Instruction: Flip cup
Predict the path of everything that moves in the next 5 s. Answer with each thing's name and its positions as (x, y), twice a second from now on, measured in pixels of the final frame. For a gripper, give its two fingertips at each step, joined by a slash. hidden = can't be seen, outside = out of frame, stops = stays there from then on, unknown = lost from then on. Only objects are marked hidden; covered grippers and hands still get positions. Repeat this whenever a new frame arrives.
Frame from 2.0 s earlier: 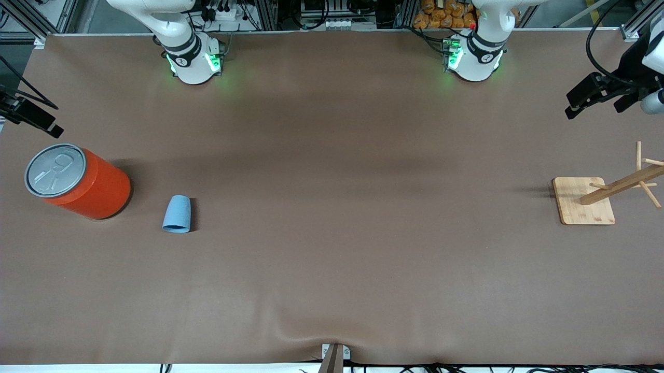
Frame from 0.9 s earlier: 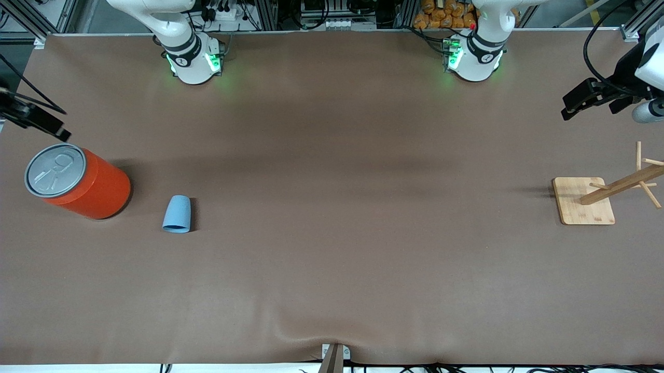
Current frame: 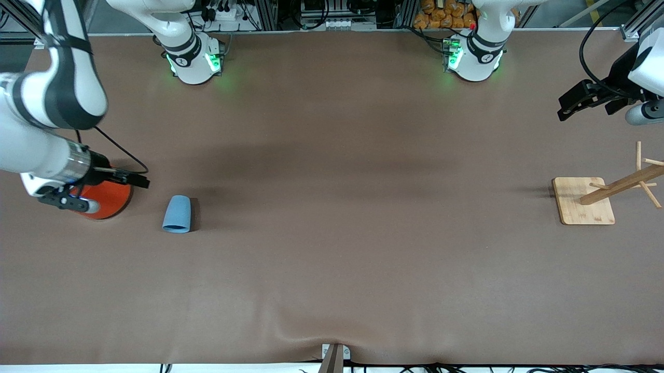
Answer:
light blue cup: (177, 214) (177, 214) (178, 214) (181, 213) (206, 212) (255, 205) (308, 197) (337, 185) (346, 182) stops
robot's left gripper: (561, 117)/(605, 111) (561, 117)/(604, 111) (557, 117)/(600, 111) (572, 114)/(614, 106) (564, 115)/(606, 108) (559, 112)/(602, 107) (548, 110)/(593, 106) (485, 130)/(524, 133) (430, 172)/(460, 176) (411, 187)/(434, 185) (398, 189)/(417, 183)
robot's right gripper: (118, 178)/(147, 184) (145, 196)/(172, 199) (158, 213)/(184, 213) (169, 218)/(191, 217) (188, 217)/(211, 209) (245, 220)/(264, 201) (307, 208)/(316, 184) (343, 192)/(345, 170) (351, 190)/(352, 170) stops

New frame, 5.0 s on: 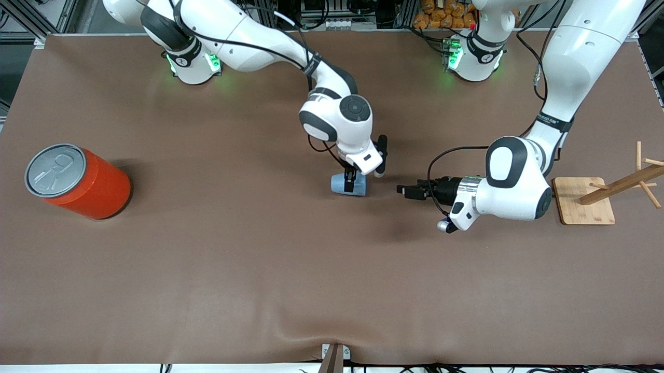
light blue cup: (349, 183) (349, 183) (349, 183) (349, 183) (349, 183) (349, 184) (349, 184) (371, 194) (407, 209) (444, 224) (470, 230)
robot's left gripper: (397, 189)/(416, 183) (386, 191)/(402, 182) (377, 195)/(392, 188) (362, 194)/(378, 188) (357, 192)/(372, 187) (348, 192)/(361, 185) (347, 190)/(354, 187) (356, 199)/(357, 199) (399, 222)/(400, 221) (448, 238)/(448, 237) (484, 234)/(485, 233)
robot's right gripper: (349, 189)/(352, 165) (342, 170)/(348, 144) (274, 190)/(291, 160) (166, 206)/(196, 178) (98, 179)/(144, 175) (43, 159)/(83, 169) (35, 136)/(72, 149) (35, 136)/(67, 148) (28, 135)/(61, 147) (34, 133)/(70, 144) (35, 131)/(71, 142)

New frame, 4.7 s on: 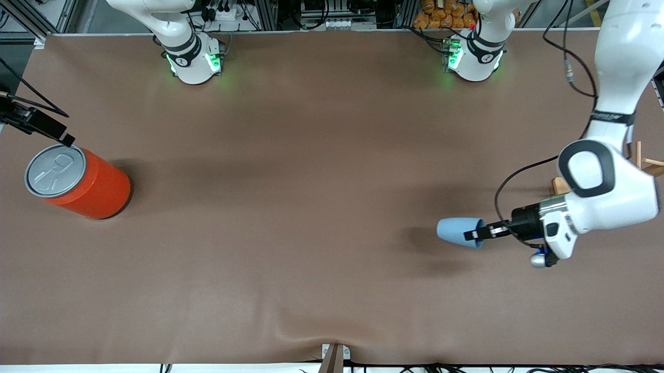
light blue cup: (460, 231) (479, 229) (498, 227) (514, 225) (509, 217) (508, 214) stops
robot's left gripper: (467, 237)/(467, 236) (505, 236)/(506, 236) (528, 245)/(529, 244) (514, 232)/(515, 231) (506, 224)/(508, 223) (493, 230)/(506, 220) (494, 227)/(518, 209) (510, 220)/(544, 207) (523, 174)/(565, 162) (530, 156)/(574, 150) (594, 156)/(642, 152)

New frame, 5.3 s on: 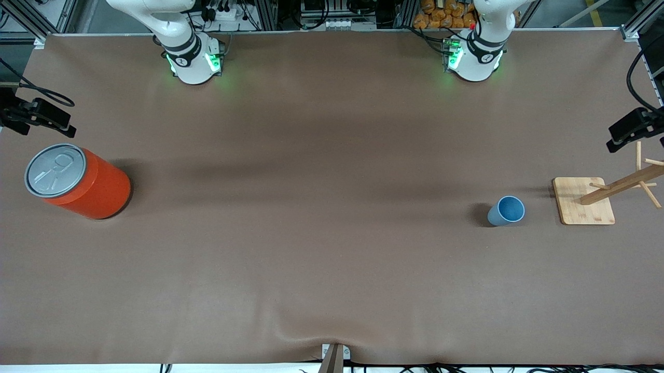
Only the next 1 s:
robot's left gripper: (611, 149)/(661, 145) (612, 138)/(662, 134) (596, 125)/(640, 124)

